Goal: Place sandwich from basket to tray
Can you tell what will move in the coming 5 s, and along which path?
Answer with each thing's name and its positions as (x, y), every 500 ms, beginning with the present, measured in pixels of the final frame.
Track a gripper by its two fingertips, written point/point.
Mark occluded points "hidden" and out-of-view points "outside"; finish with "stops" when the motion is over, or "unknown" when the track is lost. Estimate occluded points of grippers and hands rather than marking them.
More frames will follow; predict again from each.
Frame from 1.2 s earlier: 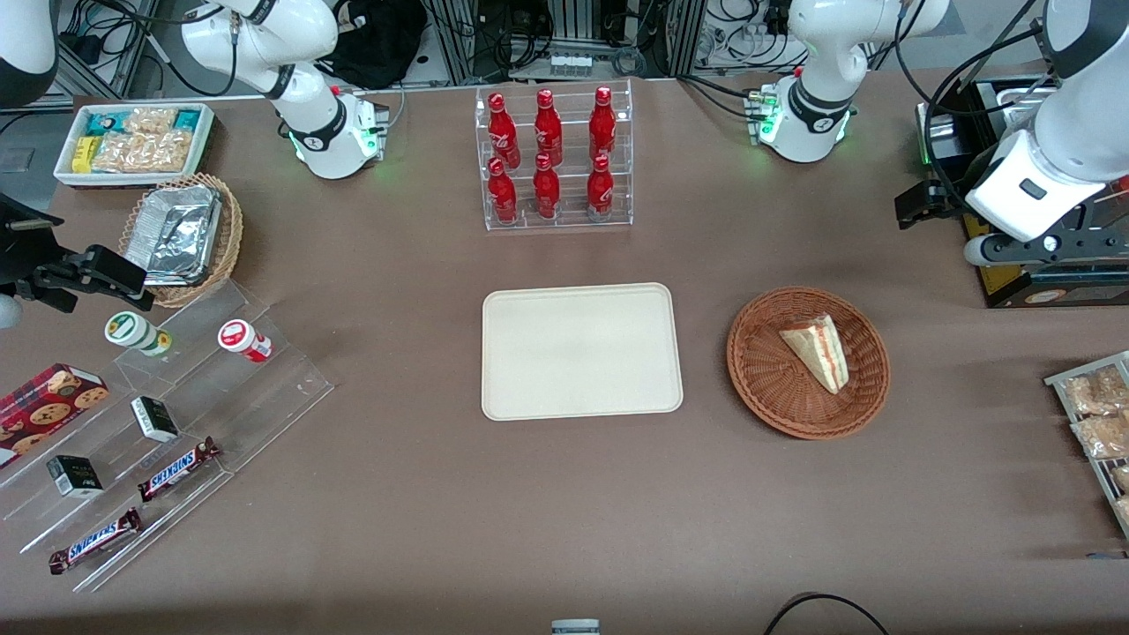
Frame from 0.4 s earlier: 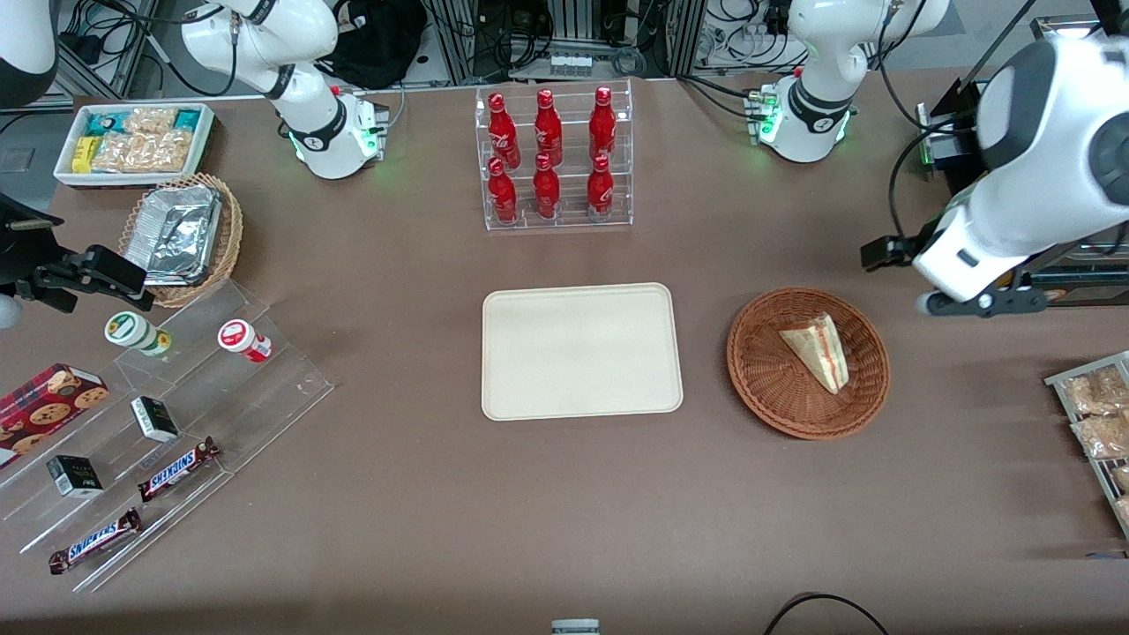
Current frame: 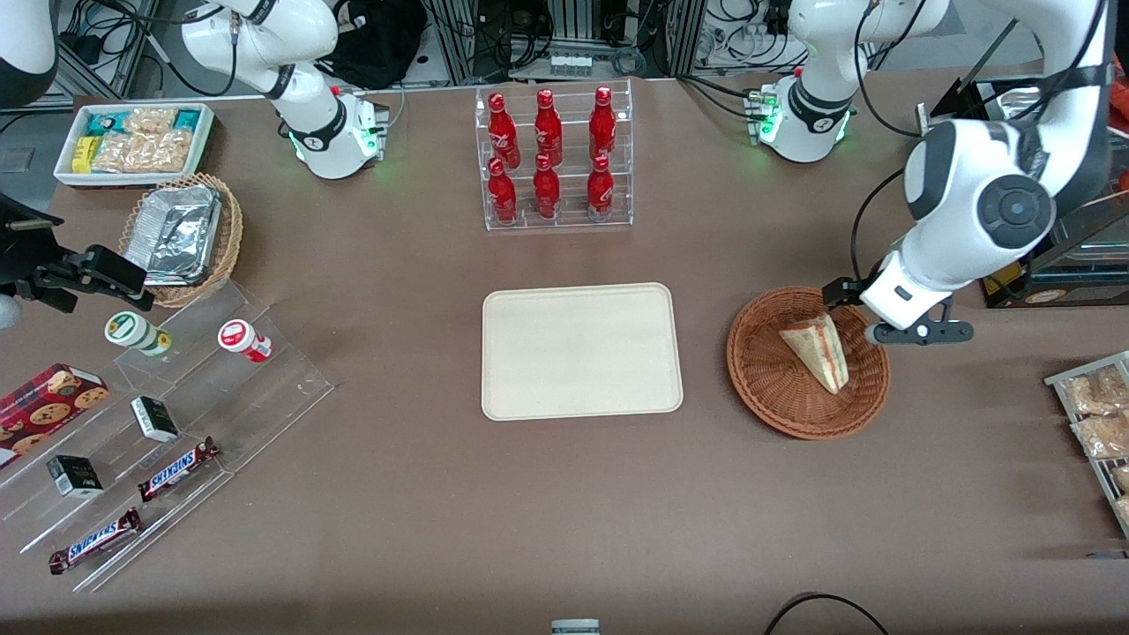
triangular sandwich: (817, 351) (817, 351) (817, 351) (817, 351) (815, 339) (766, 336) (681, 344) (623, 349) (590, 353) (580, 355) (580, 355)
gripper: (835, 305)/(891, 304) (819, 326)/(867, 310) (807, 344)/(844, 317) (801, 349)/(830, 328) (819, 322)/(831, 314) (761, 311)/(774, 306) (670, 319)/(683, 317) (608, 326)/(615, 324) (579, 335)/(586, 333) (569, 338)/(589, 334) (575, 318)/(626, 307)

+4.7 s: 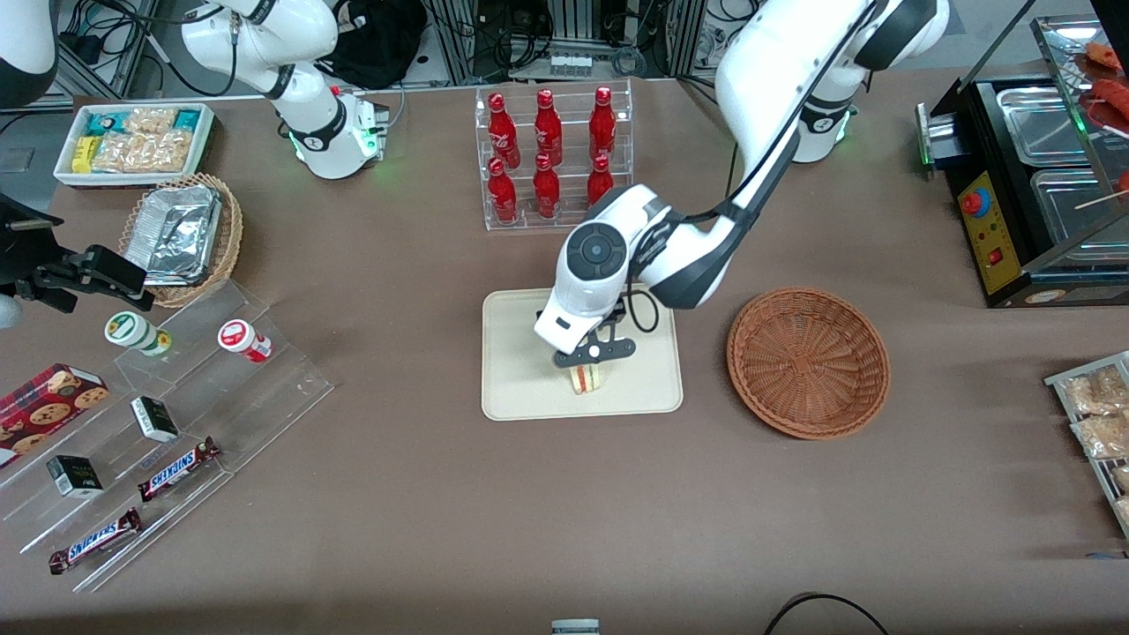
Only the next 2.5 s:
gripper: (560, 334)/(597, 327) (604, 319)/(657, 304) (695, 341)/(749, 319) (798, 321)/(858, 307) (879, 265)/(947, 259) (948, 224)/(1022, 221)

